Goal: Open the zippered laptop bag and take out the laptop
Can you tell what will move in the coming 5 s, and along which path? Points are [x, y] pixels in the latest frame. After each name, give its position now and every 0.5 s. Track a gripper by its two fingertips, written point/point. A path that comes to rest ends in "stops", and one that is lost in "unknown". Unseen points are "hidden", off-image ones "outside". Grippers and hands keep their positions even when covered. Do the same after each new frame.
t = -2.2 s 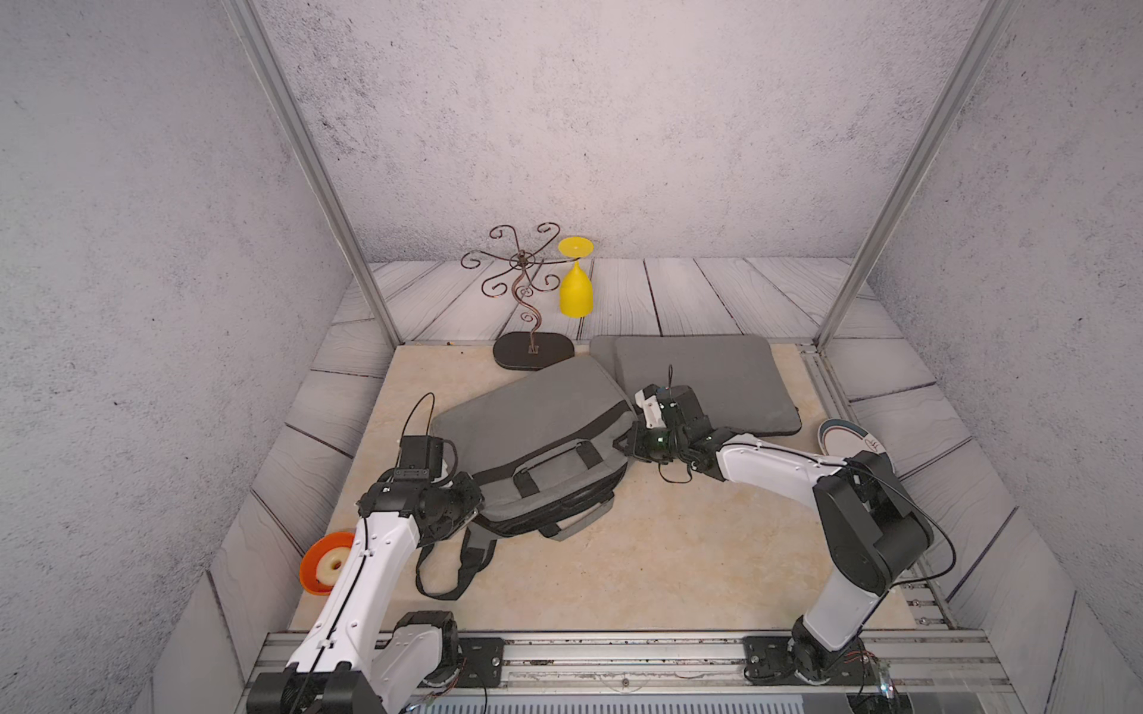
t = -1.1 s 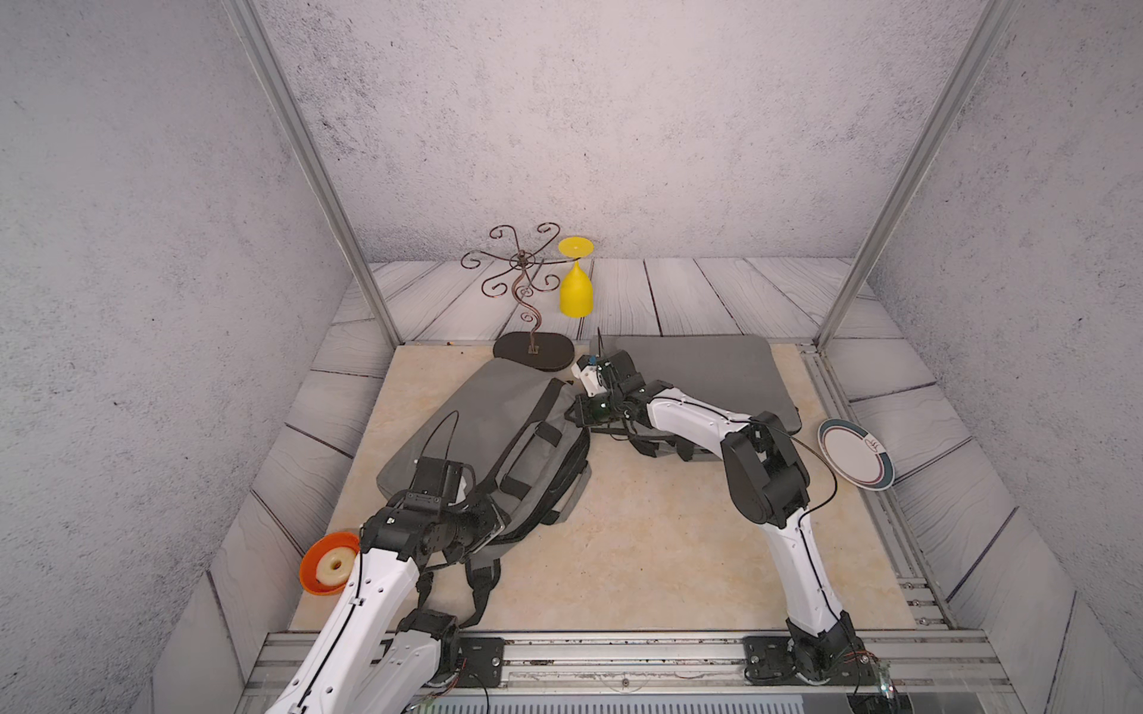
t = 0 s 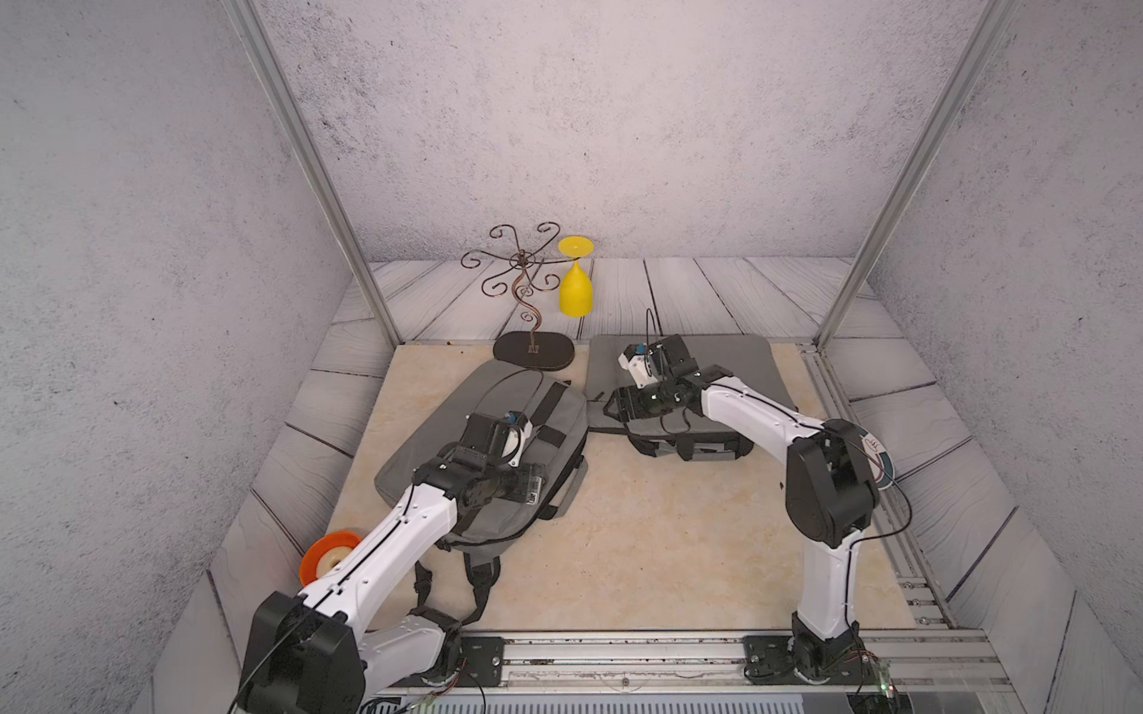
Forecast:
silver laptop: hidden hidden hidden hidden hidden hidden hidden hidden hidden [509, 453] [555, 452]
robot's left gripper: [513, 476]/[546, 482] [536, 464]/[561, 478] [540, 465]/[557, 474] [546, 470]/[547, 471] [540, 438]/[541, 438] [530, 421]/[531, 421] [533, 421]/[533, 421] [536, 420]/[537, 420] [529, 415]/[529, 415] stops
robot's right gripper: [603, 412]/[628, 408] [640, 439]/[668, 436] [648, 448]/[677, 446] [646, 448]/[674, 446] [628, 436]/[648, 445] [569, 437]/[583, 449] [525, 444]/[539, 457] [497, 437]/[507, 451] [505, 439]/[507, 442] [539, 437]/[542, 441] [586, 436]/[589, 439]

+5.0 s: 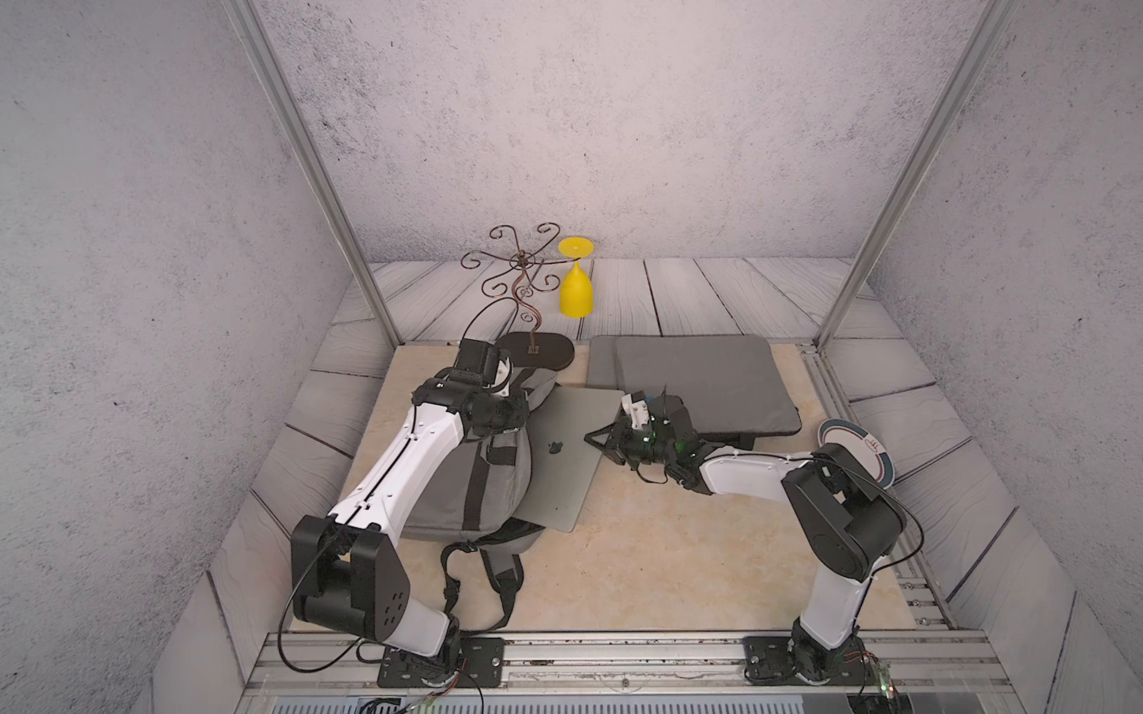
grey laptop bag with black stripe and shoulder strap: [470, 459] [470, 461] [469, 462] [468, 464] [463, 459] [458, 452] [439, 443] [420, 430] [423, 416] stops
silver laptop: [555, 452] [636, 452] [646, 468] [657, 484] [657, 486] [656, 484] [648, 478] [634, 478] [632, 475] stops
robot's left gripper: [522, 419]/[523, 419] [521, 427]/[521, 427] [538, 460]/[558, 462] [537, 484]/[564, 496] [534, 473]/[557, 485] [537, 475]/[541, 478] [516, 463]/[516, 463] [492, 433]/[492, 433] [500, 412]/[500, 412] [503, 403]/[504, 403] [502, 411]/[520, 421]
robot's right gripper: [586, 436]/[589, 439] [664, 435]/[667, 437] [693, 461]/[695, 463] [692, 467]/[695, 470] [692, 466]/[694, 468] [691, 465]/[694, 468] [684, 459]/[686, 462] [668, 458]/[670, 461] [667, 455]/[669, 458] [663, 453]/[665, 456] [657, 456]/[658, 458]

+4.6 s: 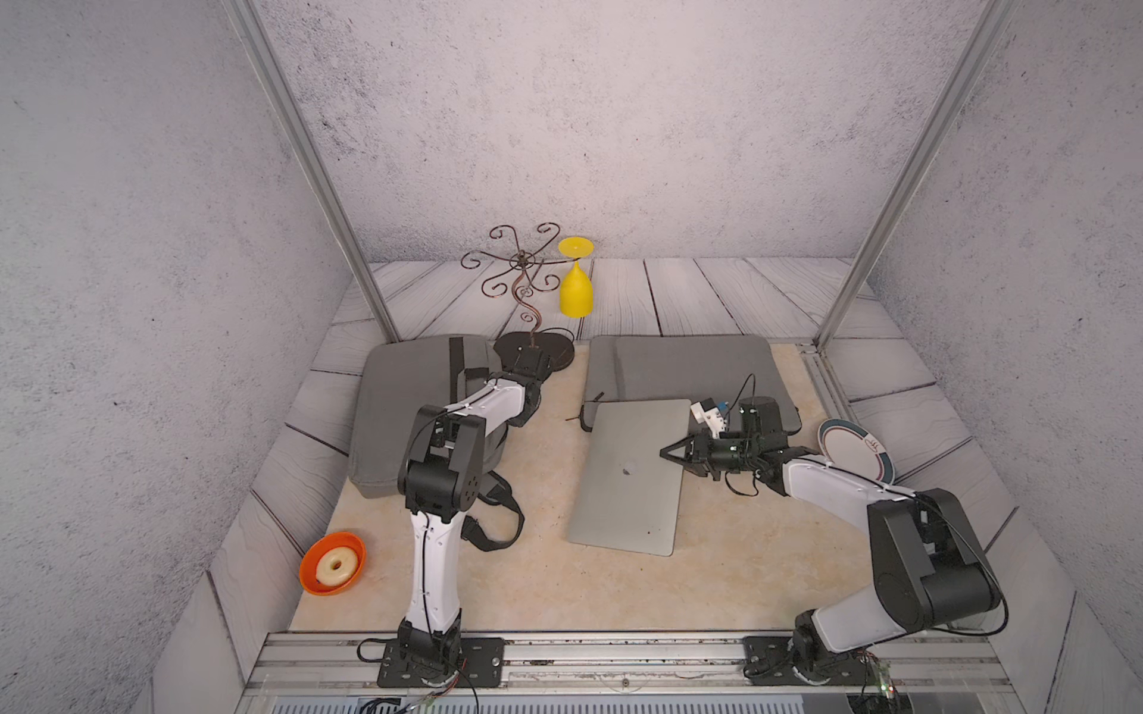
silver laptop: [627, 473] [623, 475] [626, 479] [624, 481] [604, 485] [572, 502] [541, 519] [523, 517] [513, 520] stops
robot's left gripper: [500, 403]/[505, 408] [510, 424]/[529, 433] [520, 504]/[541, 503] [495, 504]/[515, 502] [460, 496]/[480, 492] [450, 484]/[469, 481] [453, 478]/[473, 475] [459, 477]/[483, 471] [463, 476]/[487, 470] stops
robot's right gripper: [661, 453]/[663, 456] [656, 455]/[658, 458] [657, 458]/[659, 460] [656, 460]/[658, 463] [635, 464]/[637, 466] [601, 479]/[603, 482] [568, 493]/[570, 495] [551, 495]/[552, 497] [542, 499]/[545, 501] [547, 506]/[554, 512] [560, 519]/[574, 523]

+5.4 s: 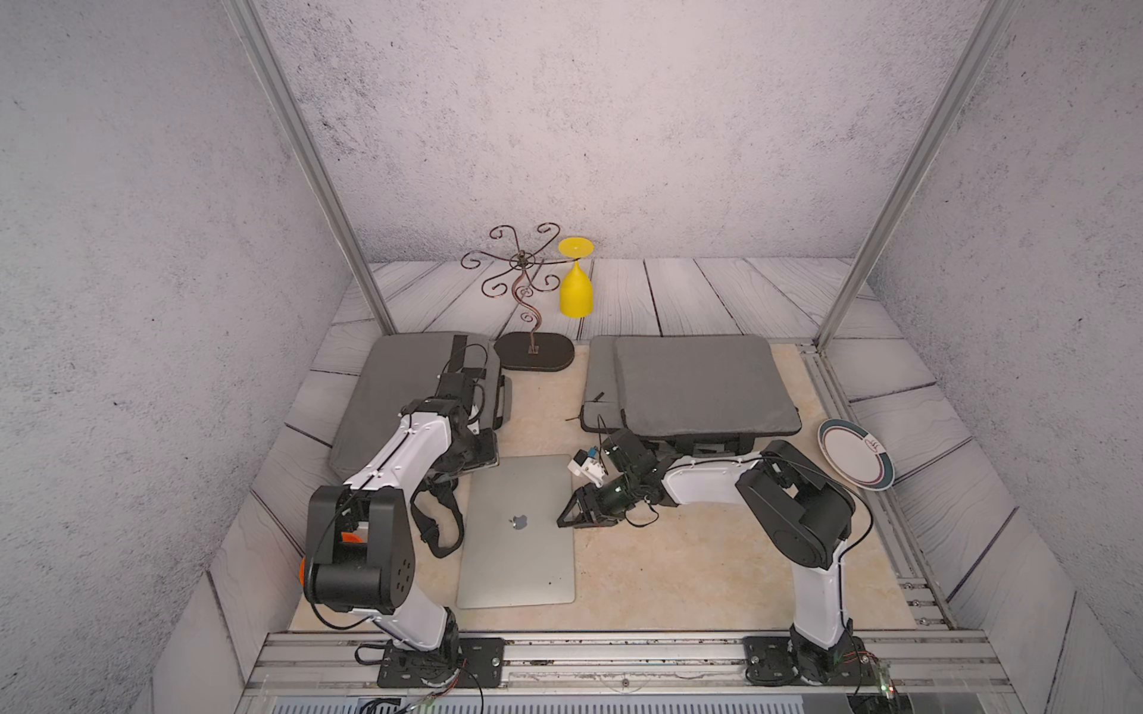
plain grey laptop bag with handles: [704, 387] [704, 387] [704, 387] [704, 387] [704, 387] [702, 386] [700, 386] [690, 387] [658, 397] [641, 403] [629, 400]
robot's left gripper: [472, 468]/[496, 462] [507, 457]/[531, 451] [583, 439]/[606, 432] [614, 431]/[635, 421] [630, 434]/[647, 423] [641, 430]/[644, 428] [641, 427]/[644, 425] [622, 414]/[625, 413] [578, 426]/[580, 425] [554, 433]/[556, 432] [543, 429]/[546, 428]
robot's right gripper: [557, 525]/[572, 527] [599, 478]/[621, 477] [710, 427]/[744, 435] [767, 413]/[801, 433] [765, 413]/[793, 434] [771, 416]/[784, 427] [776, 422]/[777, 422] [769, 418]/[770, 418] [727, 445]/[728, 446] [704, 454]/[712, 458] [711, 447]/[732, 456]

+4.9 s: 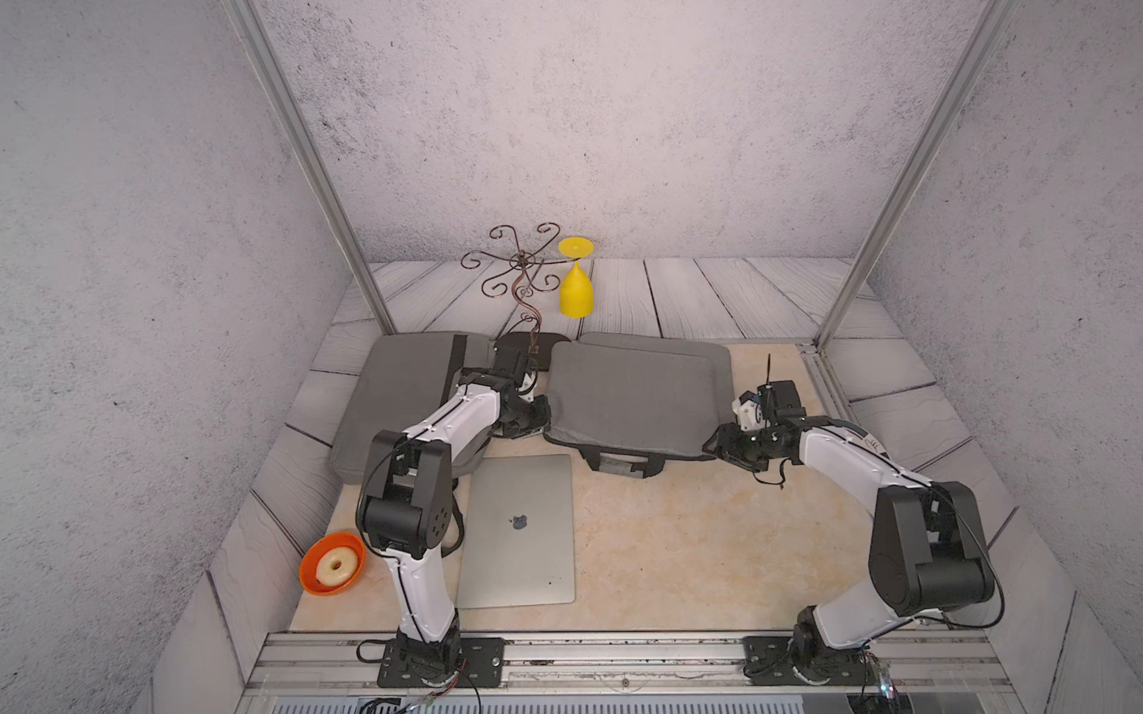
plain grey laptop bag with handles: [630, 400] [621, 400] [620, 402] [619, 402] [616, 402] [613, 402] [610, 397] [607, 392] stops
robot's left gripper: [545, 429]/[547, 428] [531, 425]/[536, 424] [523, 414]/[545, 411] [595, 417]/[616, 431] [632, 446]/[644, 472] [637, 439]/[643, 461] [635, 446]/[635, 446] [628, 433]/[628, 433] stops
robot's right gripper: [704, 448]/[724, 457] [720, 443]/[737, 448] [705, 451]/[717, 457] [699, 451]/[710, 456] [691, 455]/[701, 460] [691, 459]/[701, 464] [692, 459]/[704, 463] [684, 443]/[697, 446] [669, 436]/[677, 441] stops

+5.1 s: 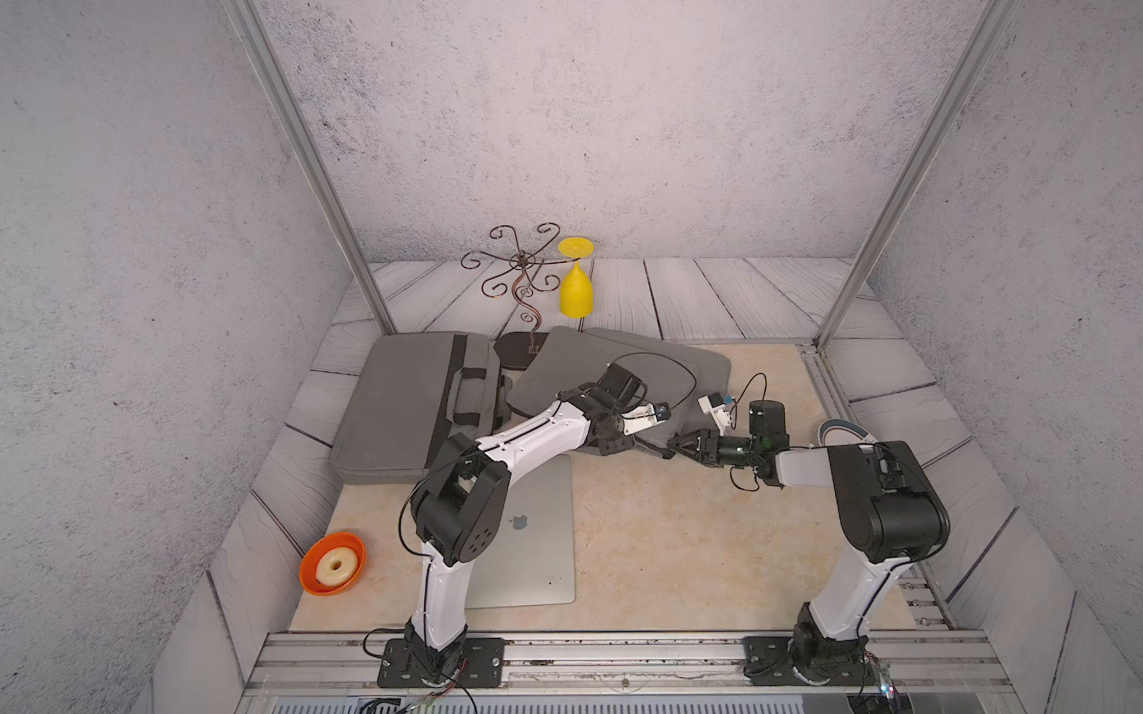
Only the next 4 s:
plain grey laptop bag with handles: [604, 389] [604, 389] [604, 389] [605, 390] [609, 391] [614, 392] [622, 398] stops
robot's left gripper: [622, 431]/[622, 431] [620, 431]/[620, 431] [621, 429]/[621, 429] [626, 430]/[626, 430] [633, 428]/[633, 428] [640, 434]/[640, 434] [663, 441]/[664, 441] [664, 445]/[671, 453] [662, 459]/[671, 465]
robot's right gripper: [668, 444]/[673, 448] [671, 446]/[674, 448] [674, 443]/[674, 443] [680, 450]/[680, 450] [681, 457]/[681, 457] [678, 463]/[678, 462] [677, 460]/[678, 460] [677, 466]/[678, 466] [677, 469]/[693, 468]

